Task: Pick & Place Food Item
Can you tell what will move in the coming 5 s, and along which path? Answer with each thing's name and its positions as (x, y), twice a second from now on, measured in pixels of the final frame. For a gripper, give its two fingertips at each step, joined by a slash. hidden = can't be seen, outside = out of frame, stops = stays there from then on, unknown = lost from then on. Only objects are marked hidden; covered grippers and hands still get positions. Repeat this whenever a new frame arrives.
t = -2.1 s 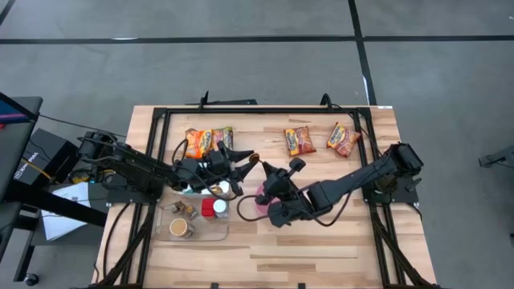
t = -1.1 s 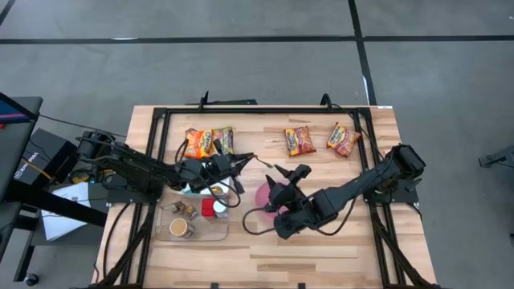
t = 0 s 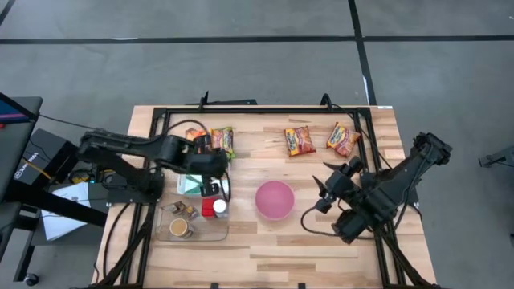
gold spoon with green handle: (212, 163) (207, 170) (206, 174) stops
robot's left gripper: (221, 165)/(221, 165) (214, 165)/(214, 165) (213, 166)/(213, 167) (214, 170)/(215, 170) (216, 167)/(217, 172) (238, 165)/(237, 174) (239, 197)/(235, 207) (237, 200)/(233, 210) stops
robot's right gripper: (313, 174)/(322, 163) (316, 183)/(325, 171) (316, 182)/(325, 170) (316, 183)/(325, 170) (316, 183)/(325, 170) (316, 182)/(325, 170) (319, 156)/(330, 148) (333, 139)/(340, 131) (339, 130)/(346, 126) (345, 137)/(351, 134) (340, 139)/(346, 136)

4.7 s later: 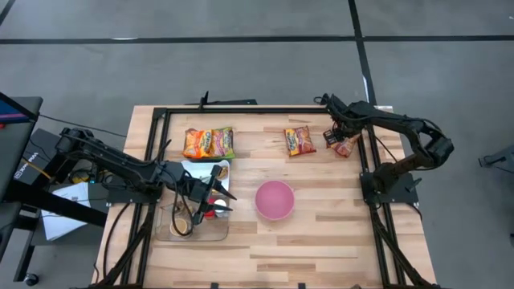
red and yellow snack bag: (343, 140) (341, 143) (339, 145) (331, 149) (311, 153) (271, 150) (241, 140) (225, 137) (219, 138) stops
robot's left gripper: (237, 201)/(233, 210) (237, 201)/(233, 210) (237, 201)/(233, 210) (237, 183)/(235, 192) (224, 170)/(225, 179) (208, 143)/(214, 151) (187, 134)/(195, 140) (184, 132)/(191, 138) stops
robot's right gripper: (340, 136)/(347, 134) (341, 141)/(347, 139) (340, 140)/(340, 140) (331, 146)/(331, 145) (319, 147)/(319, 147) (275, 148)/(275, 148) (245, 135)/(245, 135) (230, 131)/(230, 131) (221, 131)/(221, 131) (221, 135)/(221, 135) (225, 138)/(225, 138)

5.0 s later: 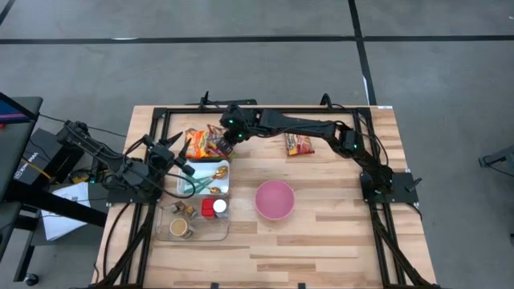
robot's left gripper: (183, 132)/(191, 137) (183, 132)/(191, 137) (183, 132)/(191, 137) (183, 132)/(191, 137) (185, 136)/(192, 142) (187, 142)/(194, 148) (190, 145)/(196, 151) stops
robot's right gripper: (225, 138)/(225, 138) (217, 141)/(220, 136) (215, 140)/(217, 138) (210, 136)/(211, 134) (264, 129)/(266, 127) (287, 135)/(291, 127) (304, 143)/(310, 137) (308, 147)/(314, 143) (306, 147)/(312, 143) (306, 150)/(309, 147) (305, 146)/(305, 146)

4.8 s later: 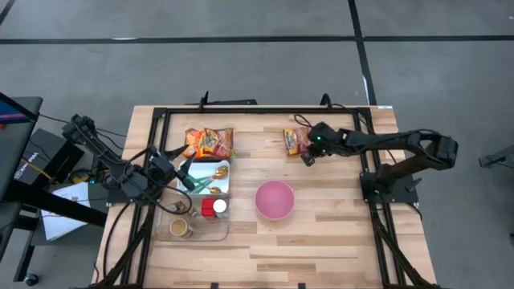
red and yellow snack bag: (298, 141) (299, 156) (300, 171) (301, 186) (302, 198) (301, 199) (299, 199) (298, 200) (296, 203) (288, 205) (279, 208)
robot's left gripper: (190, 145)/(196, 151) (209, 155)/(214, 163) (243, 164)/(246, 173) (280, 184)/(280, 198) (292, 188)/(291, 204) (292, 189)/(291, 204) (292, 192)/(291, 207) (292, 196)/(291, 208) (291, 205)/(291, 205) (291, 206)/(291, 206) (275, 206)/(274, 206)
robot's right gripper: (306, 148)/(307, 148) (306, 140)/(306, 140) (306, 161)/(306, 161) (306, 185)/(306, 185) (308, 194)/(308, 194) (307, 194)/(307, 194) (297, 195)/(297, 195) (292, 195)/(292, 195) (293, 196)/(293, 196) (293, 198)/(291, 193) (305, 191)/(299, 174)

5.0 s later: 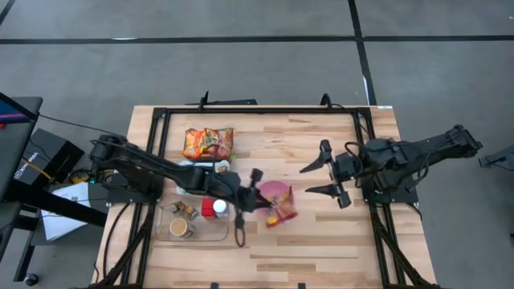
red and yellow snack bag: (279, 208) (237, 178) (206, 157) (191, 148) (176, 138) (179, 135) (186, 133) (192, 133) (195, 135) stops
robot's left gripper: (275, 206)/(274, 206) (224, 171)/(224, 171) (195, 152)/(195, 152) (184, 131)/(184, 131) (177, 135)/(177, 135) (181, 118)/(181, 118) (186, 119)/(186, 119) (185, 132)/(185, 132) (192, 131)/(192, 131) (200, 130)/(201, 130) (199, 128)/(204, 129)
robot's right gripper: (305, 191)/(299, 174) (312, 196)/(306, 180) (314, 199)/(307, 183) (314, 200)/(308, 184) (313, 198)/(307, 182) (312, 196)/(306, 180) (312, 196)/(306, 180) (320, 195)/(313, 178) stops

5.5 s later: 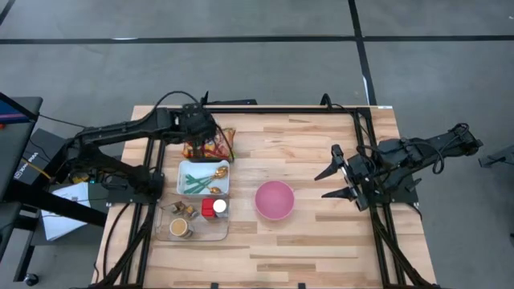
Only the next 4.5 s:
robot's left gripper: (202, 125)/(204, 132) (195, 125)/(191, 134) (198, 128)/(194, 136) (199, 133)/(196, 138) (196, 131)/(196, 132) (192, 129)/(192, 129) (191, 137)/(191, 137) (197, 139)/(197, 139) (191, 135)/(192, 138) (199, 137)/(199, 137)

